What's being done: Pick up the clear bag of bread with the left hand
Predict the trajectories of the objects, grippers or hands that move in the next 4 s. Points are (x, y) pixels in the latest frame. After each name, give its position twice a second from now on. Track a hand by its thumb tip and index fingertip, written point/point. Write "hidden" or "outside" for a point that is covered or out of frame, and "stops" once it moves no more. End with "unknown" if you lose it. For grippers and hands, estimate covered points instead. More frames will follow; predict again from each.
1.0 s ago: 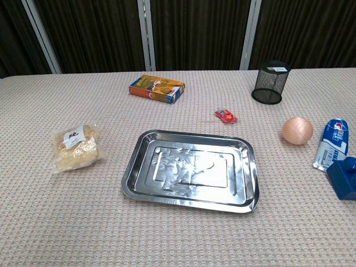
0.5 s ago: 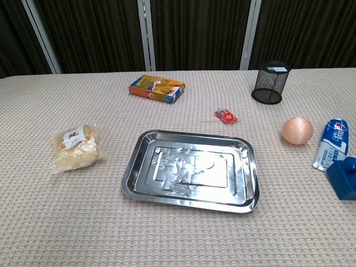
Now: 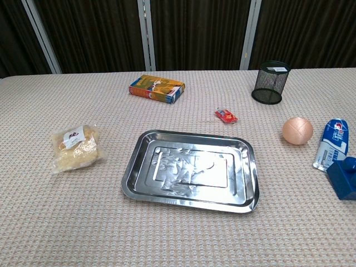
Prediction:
clear bag of bread: (77, 149) (77, 149) (77, 149) (77, 149) (78, 148) (77, 140) (73, 126) (113, 98) (185, 145)
left hand: outside outside outside (44, 159)/(88, 107) (56, 165)/(95, 114) (75, 159)/(102, 117) (86, 134)/(97, 109) (120, 109)/(135, 75) (176, 152)/(202, 115)

